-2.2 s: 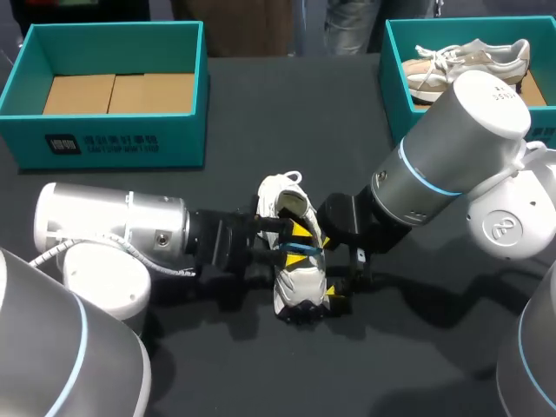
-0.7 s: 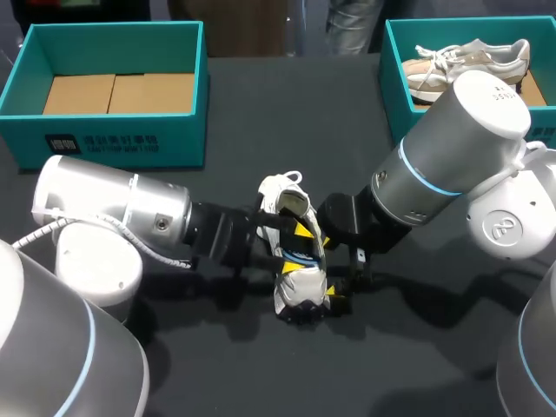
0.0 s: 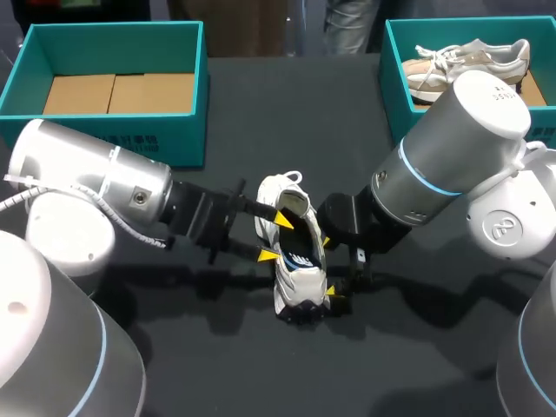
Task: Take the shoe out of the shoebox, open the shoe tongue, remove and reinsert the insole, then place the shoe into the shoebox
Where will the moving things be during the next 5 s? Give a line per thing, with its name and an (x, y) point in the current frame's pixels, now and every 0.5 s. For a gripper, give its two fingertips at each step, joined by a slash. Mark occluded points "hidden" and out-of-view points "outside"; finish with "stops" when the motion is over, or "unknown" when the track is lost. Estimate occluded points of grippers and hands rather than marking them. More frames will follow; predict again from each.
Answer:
robot's left gripper: (290, 231)/(281, 255) (267, 224)/(256, 244) (230, 214)/(216, 234) (199, 208)/(198, 208) (210, 205)/(210, 205) (247, 218)/(247, 218) (272, 237)/(272, 237) (280, 243)/(279, 243) (282, 253)/(282, 253) (283, 263)/(282, 263) (287, 274)/(287, 274)
robot's right gripper: (330, 296)/(327, 254) (344, 299)/(340, 258) (385, 301)/(381, 259) (398, 302)/(394, 259) (398, 302)/(394, 259) (406, 301)/(401, 259) (441, 298)/(434, 255) (447, 301)/(439, 257) stops

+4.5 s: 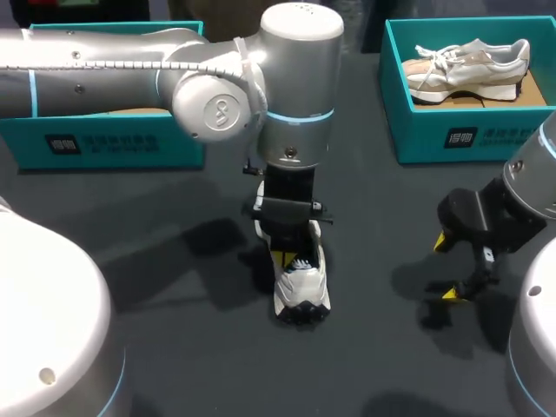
robot's left gripper: (283, 263)/(282, 263) (287, 274)/(287, 274) (297, 268)/(297, 268) (304, 281)/(304, 281) (298, 280)/(298, 280) (286, 279)/(286, 279) (299, 281)/(299, 281) (303, 260)/(303, 260) (302, 247)/(299, 248) (309, 242)/(289, 246) (322, 240)/(275, 247)

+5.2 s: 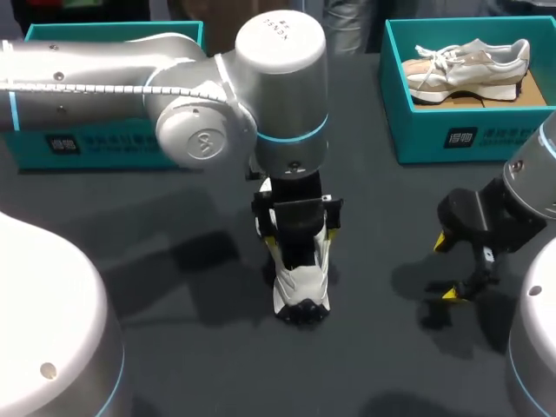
robot's left gripper: (324, 236)/(276, 243) (319, 229)/(276, 234) (308, 203)/(274, 209) (294, 199)/(277, 202) (297, 221)/(282, 223) (301, 234)/(286, 237) (297, 231)/(279, 236) (305, 232)/(259, 256) (302, 234)/(257, 264) (287, 248)/(259, 290) (294, 254)/(282, 301)

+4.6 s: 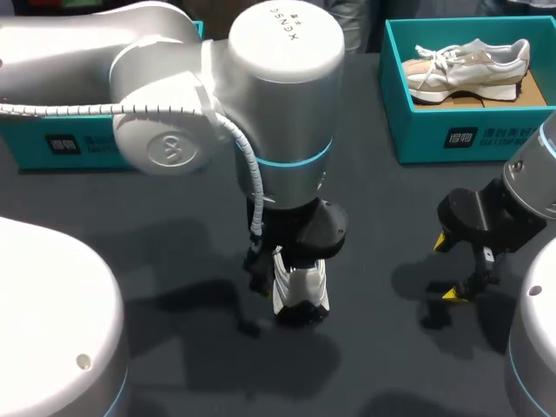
white and black sneaker: (293, 248) (293, 248) (293, 248) (293, 248) (293, 248) (293, 248) (292, 246) (292, 242) (290, 214) (284, 173) (268, 129)
robot's left gripper: (288, 248)/(264, 293) (296, 256)/(287, 303) (305, 269)/(304, 316) (303, 277)/(305, 324) (301, 283)/(304, 328) (302, 295)/(304, 323) (302, 307)/(303, 317) (305, 310)/(306, 317) (296, 287)/(295, 294) (279, 235)/(277, 243) (244, 166)/(241, 172)

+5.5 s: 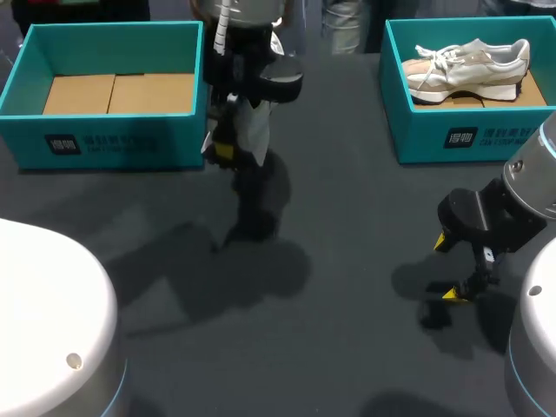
white and black sneaker: (248, 96) (209, 52) (156, 14) (125, 2) (111, 3) (77, 6) (62, 5) (61, 15) (67, 22) (73, 38) (79, 60)
robot's left gripper: (228, 150)/(225, 156) (196, 94)/(194, 98) (139, 44)/(137, 49) (109, 23)/(106, 26) (94, 33)/(91, 37) (55, 36)/(51, 40) (16, 26)/(10, 30) outside outside outside outside

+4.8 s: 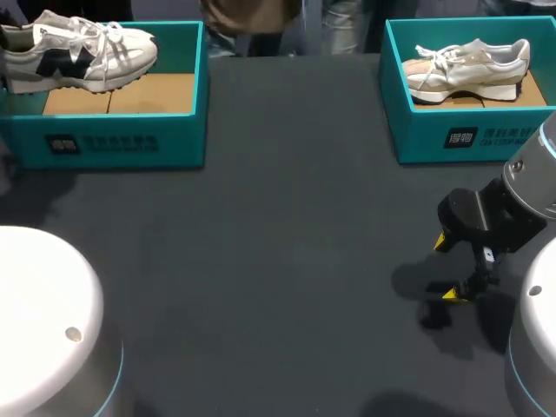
white and black sneaker: (76, 54) (85, 70) (95, 82) (103, 95) (109, 101) (113, 106) (114, 109) stops
robot's left gripper: outside (7, 70)/outside (20, 83)/(12, 81) (31, 95)/(23, 93) (39, 104)/(31, 102) (45, 110)/(37, 108) (49, 115)/(42, 113) (54, 114)/(35, 111) (61, 114)/(29, 109) (68, 92)/(25, 92) (46, 65)/outside

